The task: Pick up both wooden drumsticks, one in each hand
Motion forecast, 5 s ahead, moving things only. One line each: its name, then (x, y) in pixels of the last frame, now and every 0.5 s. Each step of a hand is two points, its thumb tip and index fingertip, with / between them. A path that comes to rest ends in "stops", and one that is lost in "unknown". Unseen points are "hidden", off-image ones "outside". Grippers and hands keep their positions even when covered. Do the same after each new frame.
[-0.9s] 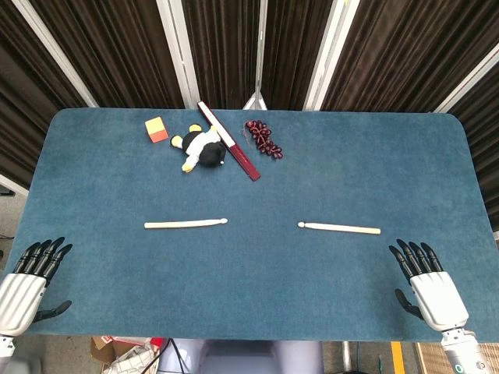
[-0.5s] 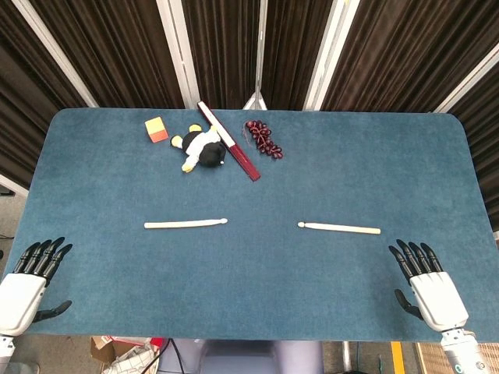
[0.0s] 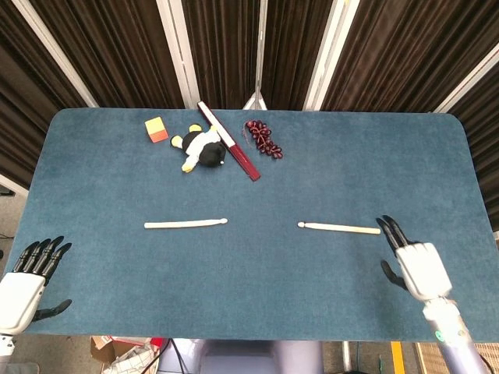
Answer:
wooden drumstick: (339, 228) (339, 228) (339, 228) (339, 228) (339, 225) (335, 219) (332, 216) stops
left robot hand: (71, 301)/(71, 244) (71, 301)/(72, 244) (72, 301)/(73, 244) (74, 301)/(75, 244) (74, 301)/(75, 244) (78, 293)/(79, 235) (98, 253)/(103, 213) (136, 234)/(143, 208) (161, 231)/(166, 212) (171, 229)/(174, 218) (176, 228)/(177, 220)
right robot hand: (383, 261)/(377, 219) (366, 245)/(361, 219) (357, 235)/(354, 219) (359, 233)/(356, 220) (357, 234)/(356, 223) (353, 232)/(353, 222) (349, 230)/(350, 220) stops

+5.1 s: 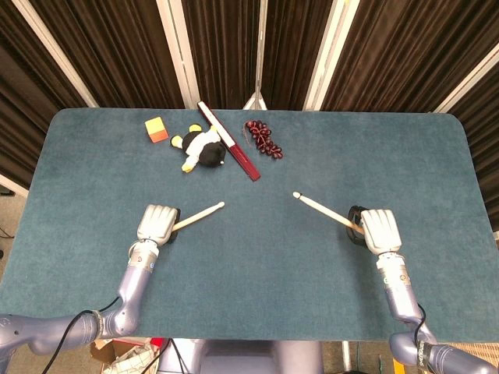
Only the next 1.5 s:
wooden drumstick: (187, 221) (203, 200) (238, 199) (249, 199)
wooden drumstick: (333, 214) (325, 205) (305, 196) (296, 192)
left robot hand: (176, 228)/(178, 220) (189, 212)/(191, 201) (221, 209)/(222, 198) (230, 209)/(232, 198)
right robot hand: (348, 228)/(350, 219) (341, 221)/(343, 210) (322, 212)/(325, 202) (314, 209)/(317, 199)

